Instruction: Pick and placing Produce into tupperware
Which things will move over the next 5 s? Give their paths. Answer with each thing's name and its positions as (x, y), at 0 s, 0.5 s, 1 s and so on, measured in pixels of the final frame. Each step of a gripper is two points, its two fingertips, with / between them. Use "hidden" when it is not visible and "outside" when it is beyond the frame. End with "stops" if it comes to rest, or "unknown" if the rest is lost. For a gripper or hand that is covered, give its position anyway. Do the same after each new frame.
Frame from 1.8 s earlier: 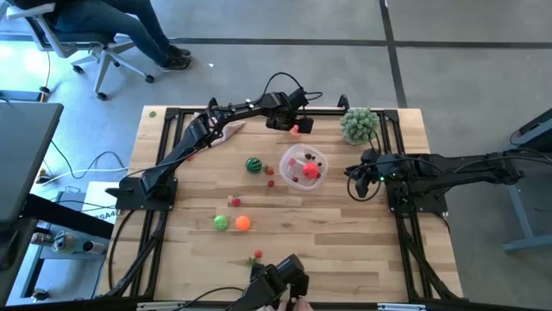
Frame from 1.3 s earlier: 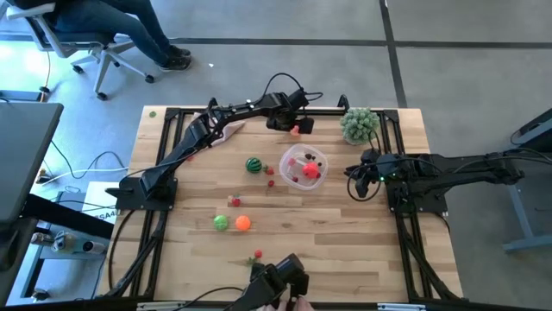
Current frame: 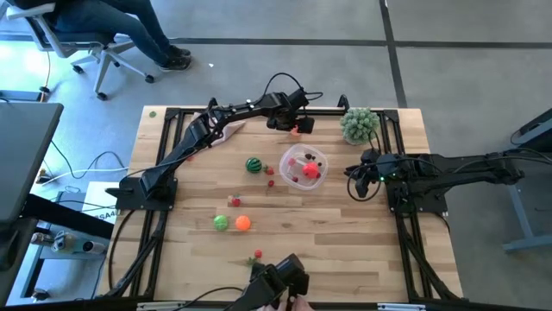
pink-orange toy peach: (296, 130) (294, 127) (292, 124) (294, 138) (296, 152) (297, 158) stops
robot's left gripper: (291, 130)/(302, 132) (291, 133)/(301, 134) (289, 129)/(300, 132) (290, 140)/(300, 145) (295, 151)/(305, 159) (296, 158)/(306, 165) (296, 159)/(306, 166) (295, 158)/(306, 167) (287, 151)/(299, 160) (263, 136)/(276, 146) (245, 137)/(258, 147)

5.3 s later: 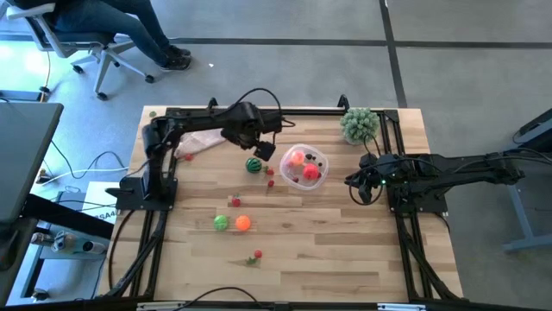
robot's left gripper: (241, 145)/(255, 153) (245, 155)/(258, 162) (247, 156)/(260, 163) (247, 158)/(261, 165) (244, 160)/(261, 170) (245, 159)/(261, 169) (246, 161)/(262, 172) stops

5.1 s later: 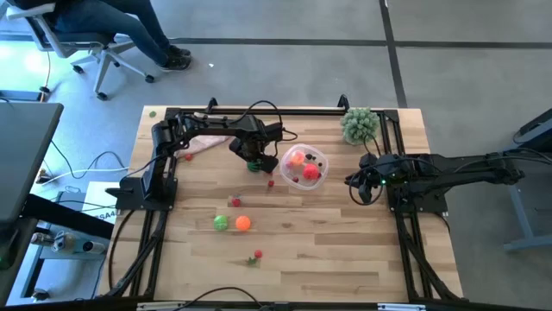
striped green toy watermelon: (254, 164) (254, 162) (270, 163) (285, 164) (292, 168) stops
robot's left gripper: (248, 161)/(261, 169) (249, 159)/(262, 166) (269, 139)/(281, 147) (287, 152)/(298, 161) (291, 164)/(301, 173) (290, 164)/(302, 175) (290, 162)/(301, 172) (271, 142)/(284, 150) (267, 142)/(283, 145) (264, 149)/(280, 143) (265, 150)/(280, 144)

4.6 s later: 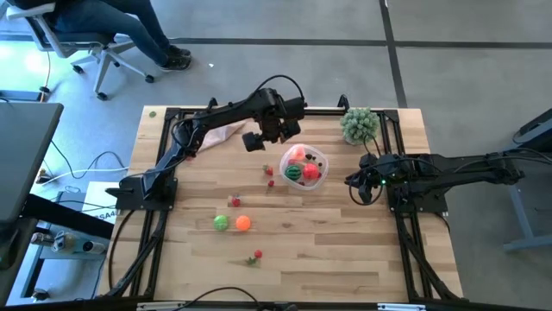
robot's left gripper: (265, 149)/(280, 143) (265, 151)/(280, 145) (256, 163)/(270, 157) (260, 171)/(273, 164) (263, 175)/(275, 168) stops

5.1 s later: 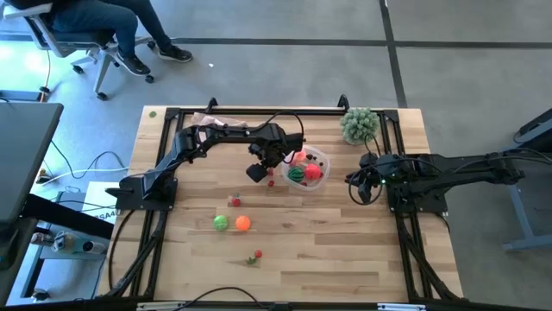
red toy strawberry: (269, 171) (269, 171) (269, 172) (268, 174) (267, 175) (267, 175) (274, 169) (282, 162) (290, 155) (297, 160) (296, 161)
robot's left gripper: (264, 175)/(273, 167) (266, 177)/(274, 169) (265, 176)/(272, 169) (262, 178)/(267, 173) (262, 178)/(268, 174) (263, 177)/(269, 173) (263, 177)/(269, 172) (266, 173)/(272, 169) (290, 152)/(297, 148) (294, 161)/(301, 158) (292, 163)/(299, 161)

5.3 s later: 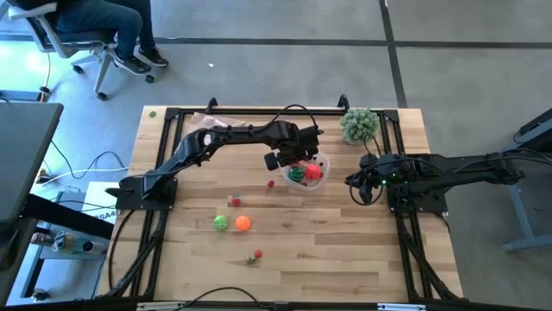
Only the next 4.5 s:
robot's left gripper: (291, 163)/(298, 160) (291, 162)/(298, 160) (289, 161)/(301, 158) (277, 157)/(290, 155) (260, 169)/(272, 176) (265, 176)/(277, 183) stops

